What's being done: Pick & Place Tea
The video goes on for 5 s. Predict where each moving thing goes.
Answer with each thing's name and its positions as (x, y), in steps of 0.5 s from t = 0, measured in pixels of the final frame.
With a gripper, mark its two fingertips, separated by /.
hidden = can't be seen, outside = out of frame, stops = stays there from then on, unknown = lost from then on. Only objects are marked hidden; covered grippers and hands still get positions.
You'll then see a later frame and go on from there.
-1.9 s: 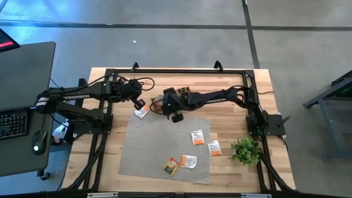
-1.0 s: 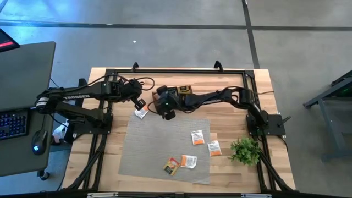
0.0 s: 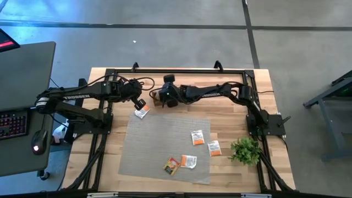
white and orange tea packet: (142, 111) (142, 111) (142, 111) (142, 111) (142, 111) (143, 111) (146, 109) (153, 106) (155, 102) (157, 98) (159, 95)
robot's left gripper: (139, 92)/(139, 92) (136, 95)/(136, 95) (136, 106)/(136, 106) (134, 107)/(138, 109) (133, 111)/(138, 113) (135, 113)/(139, 114) (137, 113)/(137, 113) (148, 101)/(148, 101) (150, 85)/(150, 85) (150, 82)/(150, 82) (154, 86)/(154, 86)
robot's right gripper: (164, 88)/(164, 87) (171, 91)/(171, 91) (172, 99)/(172, 99) (172, 100)/(172, 100) (172, 101)/(172, 100) (172, 101)/(172, 101) (172, 101)/(172, 101) (172, 102)/(172, 102) (177, 110)/(177, 110) (182, 109)/(182, 109) (184, 107)/(184, 106)

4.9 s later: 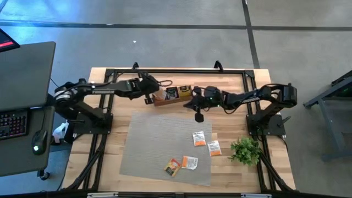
robot's left gripper: (153, 85)/(153, 85) (157, 90)/(157, 90) (158, 89)/(158, 89) (160, 89)/(159, 92) (158, 86)/(159, 90) (153, 85)/(155, 88) (152, 85)/(154, 89) stops
robot's right gripper: (183, 106)/(183, 106) (184, 107)/(184, 107) (184, 107)/(184, 107) (184, 107)/(184, 107) (183, 107)/(183, 107) (182, 120)/(181, 118) (195, 138)/(195, 132) (198, 138)/(198, 133) (199, 138)/(199, 134) (197, 137)/(197, 136) (173, 94)/(174, 94)

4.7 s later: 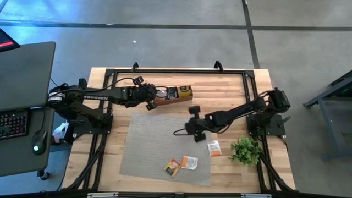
white and orange tea packet: hidden hidden (161, 96) (161, 91) (162, 89) stops
robot's left gripper: (151, 87)/(153, 91) (144, 82)/(146, 85) (138, 79)/(141, 82) (137, 81)/(140, 84) (138, 82)/(141, 85) (138, 82)/(141, 85) (138, 83)/(142, 86) (140, 85)/(143, 88) stops
robot's right gripper: (189, 123)/(189, 123) (169, 91)/(169, 91) (161, 94)/(161, 93) (161, 98)/(161, 96) (161, 91)/(161, 88) (163, 84)/(163, 81) (181, 86)/(181, 83) (199, 128)/(199, 125) (207, 143)/(206, 137) (213, 144)/(211, 139) (205, 147)/(205, 146)

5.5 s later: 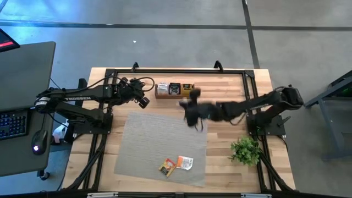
robot's right gripper: (180, 105)/(180, 105) (164, 88)/(164, 88) (161, 90)/(161, 90) (161, 90)/(161, 87) (167, 94)/(166, 90) (184, 136)/(182, 133) (189, 156)/(189, 149) (192, 161)/(191, 154) (189, 165)/(188, 158) (190, 162)/(188, 158) (189, 154)/(188, 153)

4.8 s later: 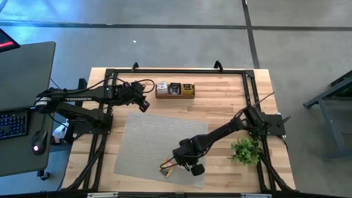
white and orange tea packet: hidden hidden hidden hidden hidden (167, 100) (167, 104) (167, 107) stops
robot's left gripper: (143, 94)/(146, 96) (143, 94)/(146, 97) (144, 96)/(147, 99) (144, 97)/(147, 100) (148, 95)/(150, 98) (148, 95)/(151, 98) (151, 100)/(153, 103) (148, 101)/(150, 104) (152, 108)/(154, 110) (158, 110)/(160, 112) (160, 110)/(163, 112)
robot's right gripper: (190, 162)/(189, 161) (181, 126)/(181, 126) (174, 88)/(174, 88) (168, 84)/(167, 84) (170, 83)/(168, 82) (167, 82)/(165, 81) (168, 79)/(167, 77) (179, 94)/(179, 94) (172, 108)/(174, 106) stops

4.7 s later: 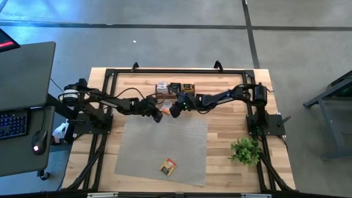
white and orange tea packet: (167, 107) (167, 107) (167, 108) (167, 108) (168, 111) (169, 112) (170, 109) (165, 96) (161, 90) stops
robot's left gripper: (159, 110)/(161, 112) (162, 110)/(164, 112) (163, 111)/(165, 114) (163, 114)/(165, 116) (166, 117)/(167, 120) (166, 117)/(167, 119) (167, 116)/(168, 119) (158, 105)/(160, 107) (151, 97)/(153, 99) stops
robot's right gripper: (172, 105)/(175, 103) (171, 106)/(174, 105) (169, 104)/(171, 102) (170, 104)/(172, 103) (170, 107)/(172, 105) (172, 110)/(174, 108) (173, 109)/(173, 108) (163, 90)/(163, 90) (158, 85)/(158, 85) (159, 83)/(159, 83) (159, 81)/(159, 81)

